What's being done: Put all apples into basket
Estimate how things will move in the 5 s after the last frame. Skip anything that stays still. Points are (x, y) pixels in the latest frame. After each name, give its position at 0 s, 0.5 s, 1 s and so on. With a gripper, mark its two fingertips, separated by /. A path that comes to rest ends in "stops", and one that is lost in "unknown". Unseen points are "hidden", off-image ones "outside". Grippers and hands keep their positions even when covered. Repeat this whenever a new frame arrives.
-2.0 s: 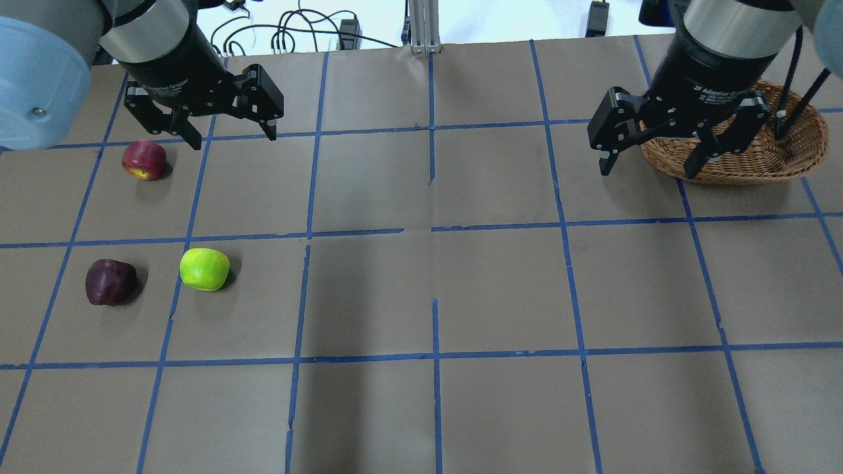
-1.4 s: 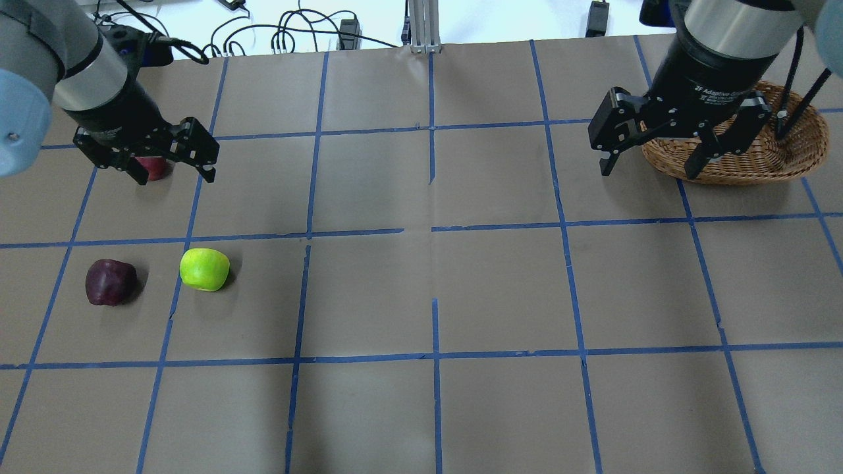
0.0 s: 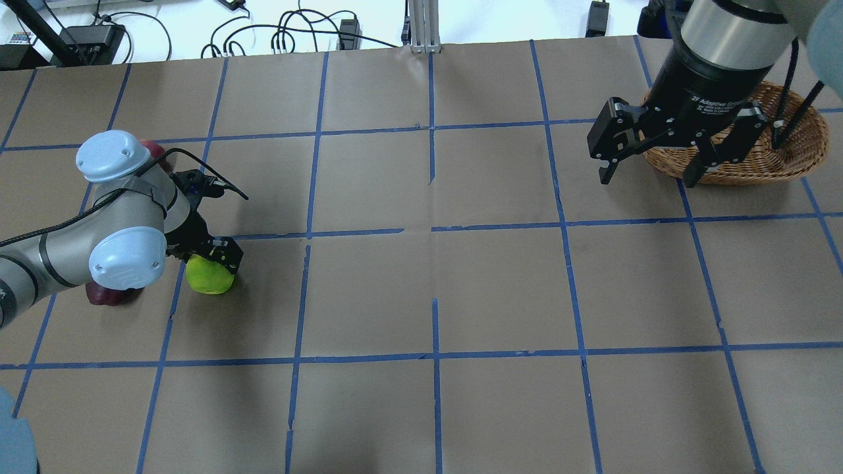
green apple: (209, 273) (290, 254) (370, 236) (417, 227) (425, 228) (425, 228) (425, 228) (425, 228) (427, 228) (431, 226) (477, 186)
dark purple apple: (112, 282) (112, 282) (112, 282) (112, 282) (112, 282) (112, 282) (112, 282) (112, 282) (112, 282) (115, 277) (163, 242)
robot's left gripper: (199, 265)/(236, 270) (235, 232)/(274, 225) (359, 217)/(396, 202) (403, 233)/(440, 216) (359, 195)/(400, 171) (225, 194)/(275, 188) (100, 224)/(145, 233) (82, 254)/(122, 267) (109, 274)/(145, 288) (116, 276)/(145, 287) (148, 238)/(180, 241)
robot's right gripper: (605, 179)/(682, 182) (605, 177)/(682, 181) (609, 175)/(686, 179) (614, 175)/(688, 181) (589, 155)/(654, 160) (486, 167)/(539, 164) (417, 202)/(466, 195) (409, 222)/(455, 213) (408, 233)/(453, 224) (408, 235)/(451, 226) (426, 201)/(466, 194)

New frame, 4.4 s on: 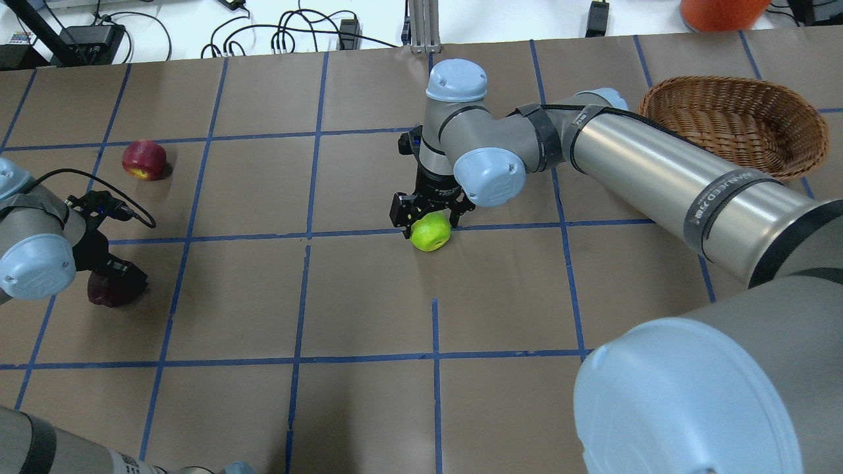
green apple: (429, 229) (450, 206) (553, 128) (698, 100) (778, 115) (791, 126) stops
dark purple apple: (113, 283) (136, 256) (241, 207) (380, 210) (420, 224) stops
red apple with yellow patch: (145, 161) (145, 161) hidden (145, 161) (145, 161) (145, 161) (145, 161) (145, 161) (144, 161) (147, 159) (172, 168)
robot's left gripper: (113, 276)/(146, 288) (129, 254)/(160, 260) (236, 208)/(272, 203) (372, 211)/(406, 199) (404, 229)/(437, 215) (363, 186)/(407, 165) (233, 130)/(279, 122) (135, 131)/(175, 141) (122, 162)/(158, 171) (137, 163)/(167, 170) (160, 171)/(191, 171)
robot's right gripper: (408, 235)/(451, 226) (414, 219)/(453, 211) (531, 132)/(574, 127) (676, 102)/(722, 94) (753, 121)/(798, 111) (767, 126)/(817, 116) (730, 102)/(780, 89) (553, 124)/(600, 116) (418, 187)/(464, 174) (402, 214)/(446, 201) (400, 226)/(441, 213)

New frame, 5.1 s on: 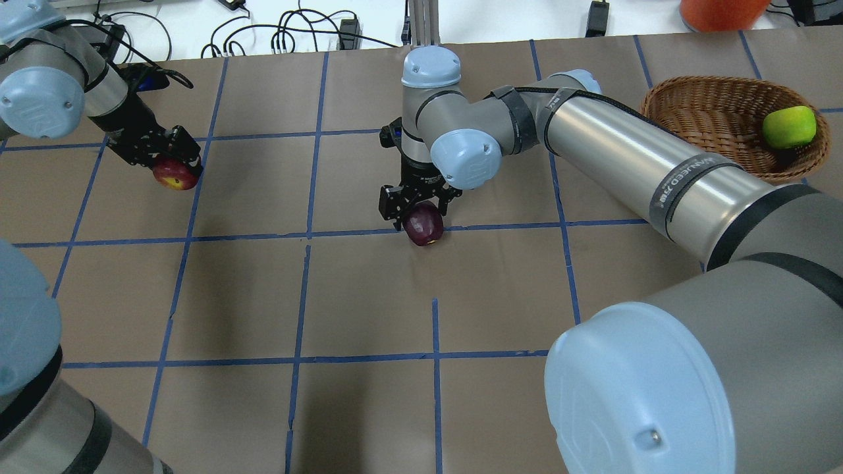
dark purple apple: (421, 221) (429, 215) (508, 161) (644, 102) (732, 108) (741, 123) stops
red apple with yellow patch: (175, 170) (257, 197) (344, 221) (410, 234) (421, 237) stops
robot's left gripper: (167, 176)/(199, 174) (242, 203)/(280, 195) (327, 229)/(364, 219) (399, 244)/(435, 234) (397, 229)/(443, 215) (320, 194)/(374, 180) (240, 181)/(304, 171) (206, 177)/(274, 169) (201, 176)/(270, 167) (197, 172)/(267, 164) (194, 172)/(265, 164)
robot's right gripper: (399, 228)/(441, 214) (404, 226)/(438, 214) (483, 161)/(520, 155) (630, 97)/(672, 95) (713, 108)/(755, 104) (730, 120)/(770, 116) (715, 101)/(766, 96) (549, 123)/(597, 115) (439, 182)/(486, 174) (401, 222)/(448, 215) (392, 242)/(438, 236)

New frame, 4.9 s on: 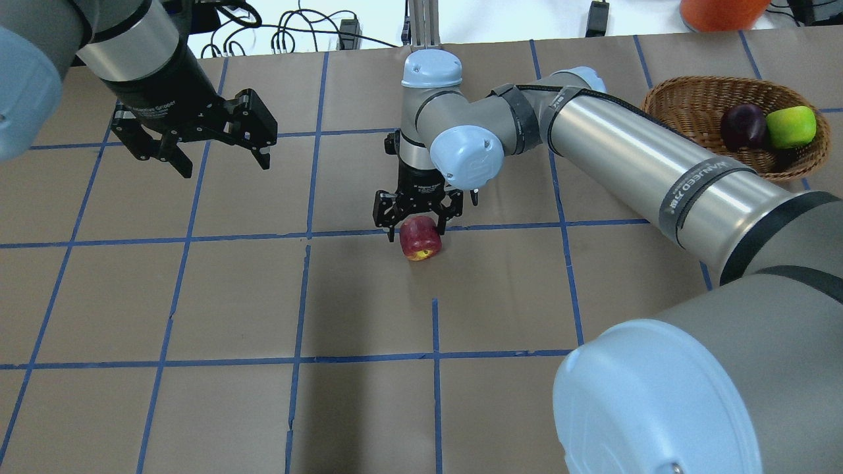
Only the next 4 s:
red apple with yellow patch: (420, 238) (428, 224) (499, 155) (600, 135) (696, 117) (704, 131) stops
robot's right gripper: (393, 240)/(439, 234) (400, 236)/(437, 230) (481, 158)/(521, 156) (627, 115)/(670, 113) (673, 122)/(713, 117) (680, 138)/(718, 132) (688, 130)/(737, 122) (678, 109)/(736, 108) (639, 135)/(709, 131)

